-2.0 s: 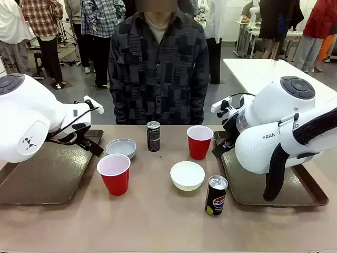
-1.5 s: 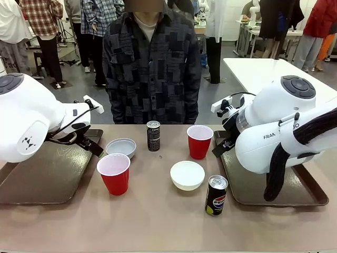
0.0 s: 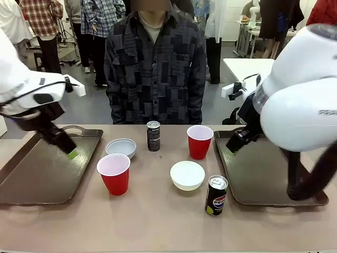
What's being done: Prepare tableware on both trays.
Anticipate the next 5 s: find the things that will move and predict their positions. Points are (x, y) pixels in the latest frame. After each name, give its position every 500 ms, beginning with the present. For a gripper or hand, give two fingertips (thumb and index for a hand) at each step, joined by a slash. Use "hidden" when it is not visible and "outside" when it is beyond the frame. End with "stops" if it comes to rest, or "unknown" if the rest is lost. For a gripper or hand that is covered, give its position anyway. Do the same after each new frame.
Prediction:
red plastic cup: (200, 142) (200, 142) (200, 142) (200, 142) (200, 142) (200, 142) (200, 142) (200, 142) (200, 142) (200, 142) (193, 121)
hand on the right: outside outside outside outside outside outside outside outside outside (188, 137)/(214, 143) (183, 113)/(204, 130)
robot's left gripper: (75, 156)/(56, 142) (53, 166)/(32, 151) (51, 162)/(33, 153) outside/(0, 130) outside outside outside outside outside outside outside
robot's right gripper: (251, 140)/(231, 153) (279, 155)/(252, 168) (283, 154)/(258, 163) (335, 145)/(325, 131) outside outside outside stops

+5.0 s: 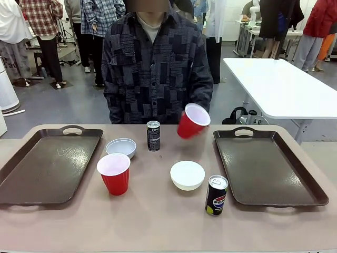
red plastic cup: (193, 121) (160, 61) (160, 67) (215, 96) (244, 121) (246, 130) stops
hand on the right: (183, 113)/(204, 130) (172, 61)/(151, 70) (175, 69)/(159, 76) (211, 93)/(224, 101) (231, 117)/(256, 124) (232, 121)/(247, 121) outside outside outside outside outside
robot's left gripper: outside (28, 114)/(3, 114) (81, 139)/(56, 135) (84, 138)/(61, 136) (86, 139)/(63, 137) (106, 139)/(84, 138) (114, 149)/(92, 147) (119, 154)/(97, 152) (121, 152)/(99, 150) (123, 150)/(106, 150) (120, 149)/(115, 149)

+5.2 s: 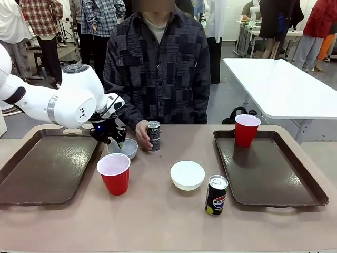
black Pepsi can: (153, 136) (152, 115) (151, 66) (152, 48) (133, 81) (101, 115) (73, 132) (67, 139) stops
pale grey bowl: (123, 149) (120, 146) (108, 136) (76, 121) (64, 121) (46, 132) (25, 147) (31, 149) (43, 154) (51, 165) (53, 165)
hand on the left: (160, 131)/(150, 140) (148, 111)/(156, 123) (142, 62)/(161, 71) (143, 45)/(164, 51) (135, 78)/(137, 83) (112, 112)/(99, 115) (83, 130)/(67, 131) (76, 133)/(61, 132) (74, 122)/(63, 119) outside outside
robot's left gripper: (121, 148)/(112, 148) (110, 145)/(109, 145) (98, 136)/(97, 136) (63, 115)/(62, 114) (46, 122)/(45, 122) (41, 127)/(40, 127) (7, 142)/(6, 142) (14, 143)/(13, 143) (29, 153)/(28, 153) (38, 164)/(37, 164) (48, 161)/(34, 159)

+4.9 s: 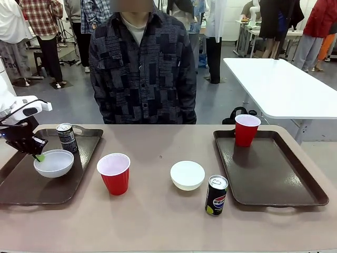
black Pepsi can: (216, 196) (216, 196) (216, 196) (216, 196) (216, 196) (216, 196) (216, 196) (216, 196) (216, 196) (215, 187) (204, 137)
hand on the right: outside outside outside outside (193, 124)/(199, 126) (187, 119)/(189, 123) (192, 133)/(197, 133) (201, 165)/(214, 166) (204, 192)/(223, 197) (202, 183)/(222, 192) (193, 131)/(206, 140)
robot's left gripper: (44, 161)/(38, 160) (47, 162)/(34, 160) (45, 158)/(25, 153) (40, 136)/(20, 132) (40, 137)/(20, 133) (33, 119)/(18, 126) (2, 85)/outside outside outside outside outside
robot's right gripper: outside outside outside outside outside outside outside outside/(315, 132) (300, 145)/(273, 134) (301, 144)/(275, 133) (301, 146)/(274, 136)

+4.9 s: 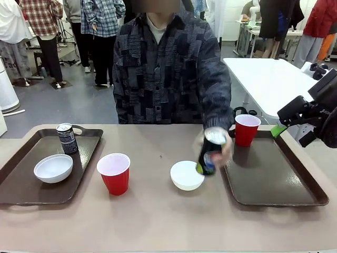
black Pepsi can: (211, 153) (174, 71) (157, 37) (159, 55) (212, 118) (238, 147) (240, 151) stops
hand on the right: (196, 147)/(216, 157) (180, 67)/(164, 71) (165, 30)/(143, 34) (167, 53)/(148, 51) (206, 113)/(215, 112) (229, 145)/(244, 142) (203, 129)/(211, 129) (180, 114)/(183, 116) outside outside outside
robot's right gripper: (301, 145)/(275, 135) (291, 151)/(263, 149) (260, 153)/(234, 151) (250, 156)/(225, 154) (253, 155)/(228, 154) (272, 156)/(245, 156) (272, 161)/(244, 160) (260, 162)/(233, 162) (231, 163)/(204, 163) (230, 164)/(204, 163) (220, 164)/(194, 162)

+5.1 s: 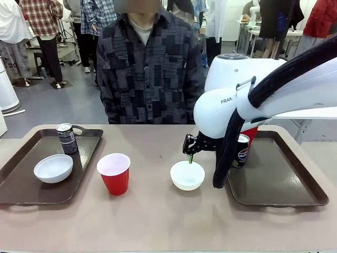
white bowl: (187, 176) (187, 176) (187, 176) (188, 175) (188, 174) (193, 168) (218, 165) (256, 172) (275, 170) (275, 169) (280, 168)
red plastic cup: (114, 174) (114, 174) (114, 174) (114, 174) (114, 174) (118, 161) (136, 96) (152, 42) (144, 55) (110, 95) (85, 121)
hand on the left: outside outside outside (126, 129)/(114, 138) (129, 160)/(98, 175) (128, 156)/(108, 173) (121, 94)/(137, 114) (138, 44)/(164, 51) (133, 56)/(150, 64) (114, 92)/(103, 101) (97, 118)/(76, 128)
robot's right gripper: (218, 164)/(192, 162) (215, 167)/(190, 164) (211, 175)/(194, 174) (205, 175)/(199, 175) (203, 175)/(201, 175) (208, 168)/(207, 168) (232, 165)/(231, 165) (274, 171)/(273, 171) (289, 169)/(288, 169) (292, 168)/(290, 168) (293, 170)/(291, 170)

